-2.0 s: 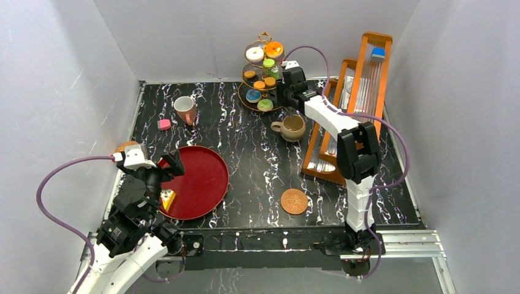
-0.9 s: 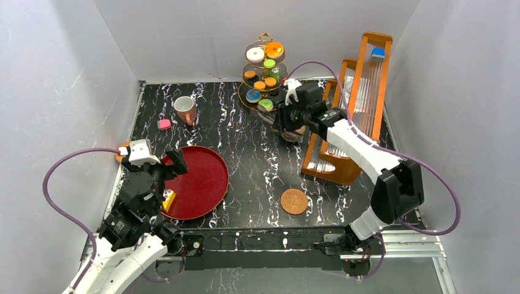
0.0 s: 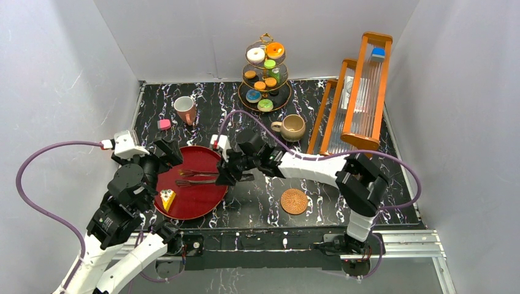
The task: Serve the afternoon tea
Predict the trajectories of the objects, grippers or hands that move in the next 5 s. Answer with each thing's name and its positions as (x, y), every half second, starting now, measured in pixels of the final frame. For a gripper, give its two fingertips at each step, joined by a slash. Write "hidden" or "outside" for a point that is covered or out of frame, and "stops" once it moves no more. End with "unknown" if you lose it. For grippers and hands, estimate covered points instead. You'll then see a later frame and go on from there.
yellow cake slice: (167, 199) (167, 199) (167, 199) (171, 191) (176, 181) (195, 158) (228, 128) (266, 107) (282, 100) (284, 96) (281, 94)
metal tongs: (214, 178) (204, 185) (200, 188) (203, 183) (207, 176) (225, 159) (255, 136) (284, 117) (295, 110) (298, 106) (298, 103)
robot's left gripper: (150, 145)/(176, 138) (148, 145)/(173, 138) (145, 147)/(170, 138) (144, 147)/(169, 139) (146, 146)/(172, 138) (151, 147)/(177, 141) (160, 147)/(186, 144) (163, 149)/(189, 147) stops
robot's right gripper: (215, 184)/(217, 174) (207, 189)/(209, 179) (202, 195)/(203, 184) (201, 192)/(203, 184) (208, 180)/(210, 173) (223, 168)/(227, 161) (249, 133)/(255, 129) (284, 114)/(290, 112) (292, 112)/(299, 111) (294, 107)/(301, 107) (292, 103)/(298, 102)

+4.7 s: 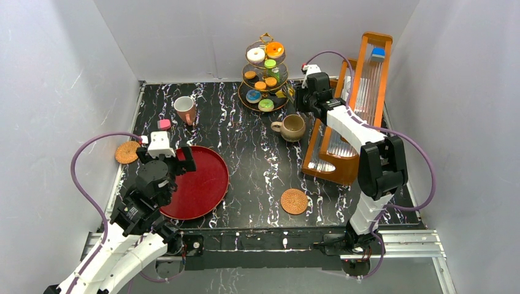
metal tongs: (300, 103) (297, 102) (295, 102) (297, 102) (301, 107) (296, 121) (248, 145) (217, 173) (197, 188) (193, 192) (193, 191)
robot's left gripper: (163, 149)/(190, 148) (164, 149)/(191, 148) (165, 148)/(191, 148) (165, 148)/(191, 148) (164, 149)/(191, 148) (160, 149)/(187, 147) (152, 151)/(179, 147) (146, 153)/(173, 146) (139, 155)/(165, 147) stops
robot's right gripper: (294, 104)/(301, 103) (289, 106)/(295, 106) (285, 106)/(294, 106) (288, 104)/(298, 103) (294, 109)/(303, 109) (289, 118)/(298, 117) (245, 148)/(253, 143) (211, 176)/(217, 170) (198, 194)/(204, 186) (192, 198)/(199, 187) (191, 200)/(203, 182)

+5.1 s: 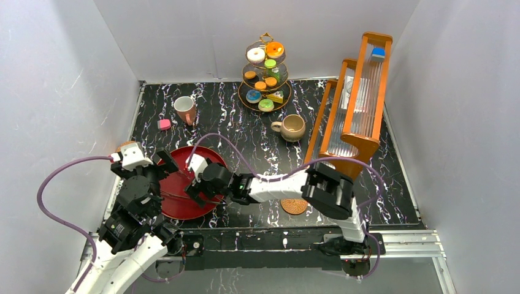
round woven coaster: (294, 201) (294, 201) (294, 201) (294, 201) (294, 201) (287, 195) (271, 171) (264, 151) (264, 145) stops
robot's left gripper: (139, 155)/(166, 147) (154, 151)/(180, 146) (171, 143)/(196, 141) (168, 145)/(194, 143) (165, 146)/(191, 144) (164, 146)/(190, 143) (162, 146)/(188, 143) (163, 146)/(189, 143) (169, 147)/(194, 145) (169, 144)/(191, 140) (151, 137)/(151, 137)
robot's right gripper: (191, 196)/(204, 177) (211, 174)/(229, 156) (256, 178)/(267, 170) (287, 179)/(287, 179) (291, 196)/(291, 196) (283, 190)/(283, 190) (260, 163)/(260, 163) (260, 144)/(260, 144) (260, 143)/(262, 142) (250, 139)/(269, 130) (252, 149)/(268, 139)

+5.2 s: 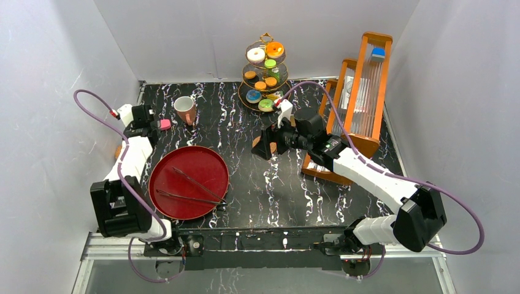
round woven coaster: (128, 152) (128, 152) hidden (146, 149) (155, 147) (170, 144) (186, 138) (202, 133) (218, 128) (230, 125) (232, 125)
robot's left gripper: (146, 142)/(146, 142) (131, 152)/(131, 152) (132, 155)/(132, 155) (143, 150)/(143, 150) (165, 145)/(165, 145) (178, 139)/(178, 139) (194, 137)/(194, 137) (209, 131)/(209, 131) (227, 125)/(227, 125) (239, 124)/(239, 124) (242, 120)/(242, 120)

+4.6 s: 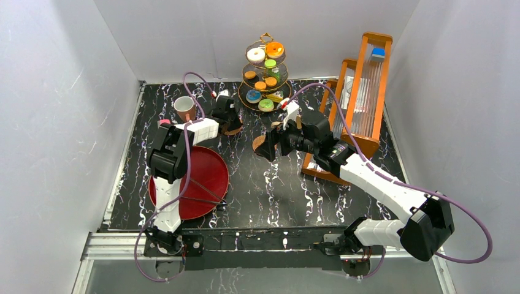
pink cup: (186, 110) (186, 110) (186, 110) hidden hidden hidden (198, 110) (211, 111) (224, 113) (230, 114) (231, 115)
robot's left gripper: (240, 124)/(240, 124) (240, 118)/(243, 118) (206, 106)/(219, 102) (178, 121)/(193, 115) (184, 128)/(197, 124) (189, 121)/(194, 120) (194, 121)/(196, 121) (208, 117)/(209, 117) (226, 123)/(227, 124) stops

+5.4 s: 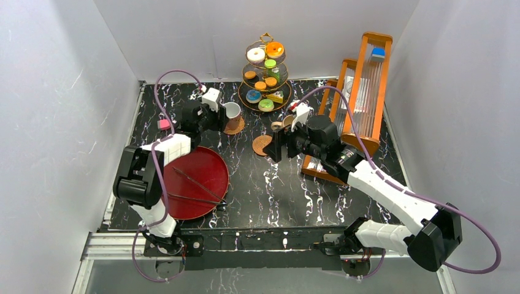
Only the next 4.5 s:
beige mug: (291, 128) (291, 128) (291, 128) (291, 128) (291, 128) (291, 128) (291, 128) (283, 129) (270, 130) (264, 133)
robot's left gripper: (220, 114)/(229, 119) (233, 106)/(241, 113) (259, 112)/(264, 125) (274, 121)/(276, 134) (279, 126)/(281, 136) (281, 132)/(283, 140) (282, 132)/(283, 134) (270, 137)/(272, 139) (259, 135)/(260, 136) (252, 141)/(254, 143)
robot's right gripper: (263, 148)/(281, 139) (268, 147)/(286, 136) (276, 142)/(296, 130) stops

